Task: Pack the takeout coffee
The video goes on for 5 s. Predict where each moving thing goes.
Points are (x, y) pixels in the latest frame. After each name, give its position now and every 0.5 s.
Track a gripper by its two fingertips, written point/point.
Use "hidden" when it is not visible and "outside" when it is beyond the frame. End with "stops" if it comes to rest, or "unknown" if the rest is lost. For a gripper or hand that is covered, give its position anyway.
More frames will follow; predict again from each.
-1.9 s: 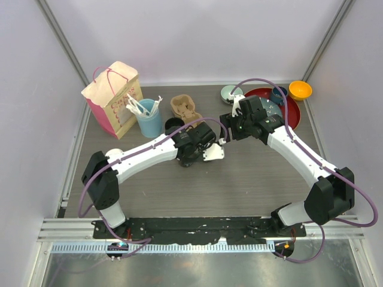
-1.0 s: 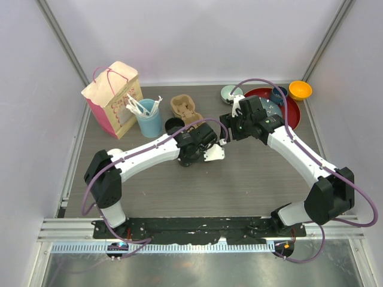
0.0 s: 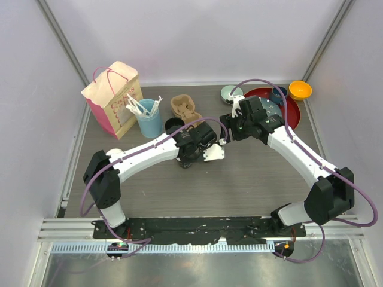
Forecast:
black coffee cup: (184, 158) (184, 158) (184, 158) (184, 158) (184, 158) (184, 158) (184, 158) (184, 158) (184, 158) (184, 159) (189, 152)
robot's left gripper: (187, 158)/(187, 158) (187, 159)/(187, 159) (186, 161)/(186, 161) (186, 159)/(186, 164) (186, 154)/(188, 165) (170, 140)/(170, 140) (177, 148)/(177, 148) (179, 154)/(179, 154) (179, 154)/(180, 154) (178, 152)/(178, 152) (177, 162)/(177, 162)
robot's right gripper: (222, 138)/(236, 134) (222, 138)/(236, 134) (222, 138)/(236, 134) (221, 139)/(236, 134) (221, 139)/(236, 134) (206, 132)/(206, 132) (185, 144)/(185, 144) (184, 151)/(184, 151) (185, 154)/(185, 154) (181, 145)/(181, 145) (188, 165)/(188, 165)

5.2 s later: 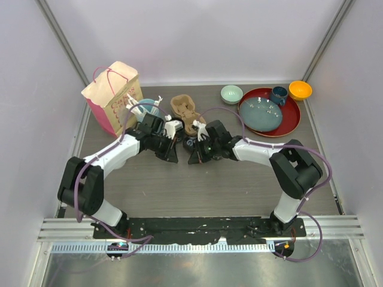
black coffee cup: (194, 146) (194, 148) (194, 148) (194, 148) (194, 149) (194, 150) (194, 150) (191, 150) (186, 158) stops
white cup lid: hidden (202, 151) (203, 151) (203, 150) (203, 151) (204, 153) (203, 153) (199, 150) (195, 156) stops
robot's left gripper: (177, 161)/(177, 161) (177, 148)/(180, 150) (184, 137)/(187, 154) (193, 132)/(189, 152) (197, 139)/(191, 157) (195, 145)/(190, 161) (191, 147)/(189, 159) (190, 144)/(189, 156) (188, 160)/(185, 172) stops
robot's right gripper: (189, 163)/(189, 163) (185, 146)/(186, 145) (212, 132)/(222, 130) (218, 137)/(228, 134) (220, 139)/(231, 136) (221, 140)/(232, 137) (222, 140)/(233, 137) (221, 142)/(227, 130) (212, 156)/(210, 144) (208, 164)/(206, 155) (205, 166)/(203, 156)

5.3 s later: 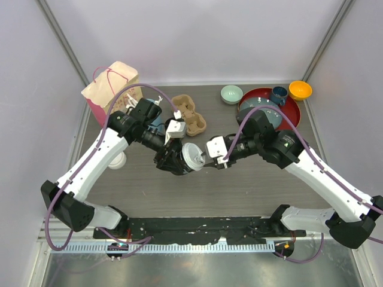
black coffee cup: (185, 158) (185, 158) (186, 156) (188, 154) (190, 153) (189, 153) (188, 154) (190, 152) stops
white cup lid: (193, 157) (194, 156) (195, 155) (196, 153) (197, 152) (197, 153) (197, 153) (194, 148) (193, 145) stops
robot's left gripper: (187, 161)/(184, 172) (187, 161)/(184, 172) (187, 160)/(186, 170) (188, 156)/(187, 166) (191, 149)/(188, 165) (185, 143)/(184, 163) (162, 136)/(167, 155) (132, 140)/(147, 151) (126, 141)/(142, 152) (126, 142)/(142, 153) (126, 147)/(141, 158)
robot's right gripper: (204, 165)/(201, 156) (203, 165)/(200, 157) (202, 164)/(201, 159) (201, 164)/(201, 163) (203, 162)/(203, 162) (204, 162)/(204, 162) (202, 159)/(202, 159) (196, 155)/(196, 155) (194, 152)/(194, 152) (194, 156)/(193, 151) (190, 154)/(190, 143)

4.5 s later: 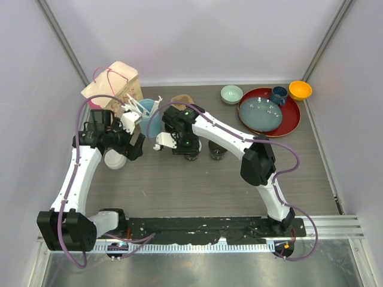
white cup lid: (116, 158) (116, 158) (116, 158) (116, 158) (116, 158) (116, 158) (115, 158) (114, 159) (113, 159) (112, 158) (126, 148)
robot's left gripper: (126, 142)/(142, 153) (127, 146)/(142, 157) (120, 159)/(126, 163) (112, 157)/(119, 163) (108, 156)/(113, 167) (111, 160)/(112, 167) (112, 163)/(113, 166) (112, 165)/(112, 165) (111, 164)/(111, 164) (110, 161)/(110, 161) (122, 145)/(122, 145)
robot's right gripper: (194, 156)/(193, 151) (191, 155)/(191, 145) (195, 149)/(201, 136) (205, 149)/(213, 138) (208, 151)/(216, 140) (209, 150)/(217, 139) (207, 153)/(213, 142) (206, 154)/(212, 143) (205, 154)/(212, 143) (206, 154)/(212, 142) (218, 137)/(229, 131)

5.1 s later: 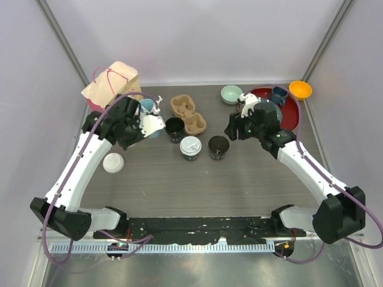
white cup lid: (133, 143) (174, 160) (181, 171) (181, 172) (181, 171) (180, 170) (188, 154) (191, 152) stops
robot's left gripper: (130, 141)/(130, 141) (171, 145)/(171, 145) (169, 162)/(169, 171) (173, 170)/(173, 184) (178, 173)/(177, 181) (175, 181)/(175, 182) (182, 168)/(182, 168) (188, 161)/(188, 161) (190, 155)/(190, 155) stops
robot's right gripper: (225, 131)/(236, 128) (227, 139)/(236, 139) (226, 140)/(237, 139) (212, 145)/(222, 135) (214, 144)/(224, 134) (214, 146)/(224, 136) (218, 143)/(228, 133) (212, 144)/(217, 133) (203, 149)/(209, 135) (199, 148)/(202, 139) (199, 145)/(199, 144)

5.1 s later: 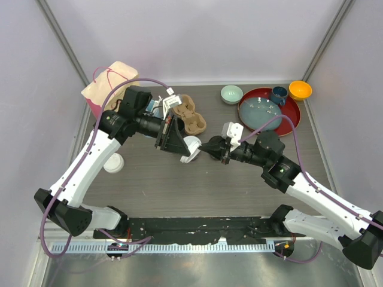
white cup lid: (191, 152) (199, 141) (216, 132) (229, 127) (220, 141) (221, 143) (219, 141) (219, 140) (219, 140) stops
robot's left gripper: (190, 154)/(190, 154) (185, 140)/(190, 148) (171, 131)/(182, 142) (159, 130)/(173, 142) (159, 130)/(172, 142) (163, 133)/(175, 145) (181, 132)/(191, 142) (203, 131)/(214, 140) (205, 134)/(216, 141) (212, 139)/(214, 140) (215, 142)/(215, 143)
robot's right gripper: (199, 145)/(199, 145) (208, 141)/(208, 141) (226, 133)/(226, 133) (238, 129)/(238, 129) (227, 142)/(227, 142) (228, 143)/(228, 143) (228, 142)/(228, 142) (228, 141)/(228, 141) (226, 141)/(226, 141) (227, 142)/(227, 142) (228, 141)/(237, 139)

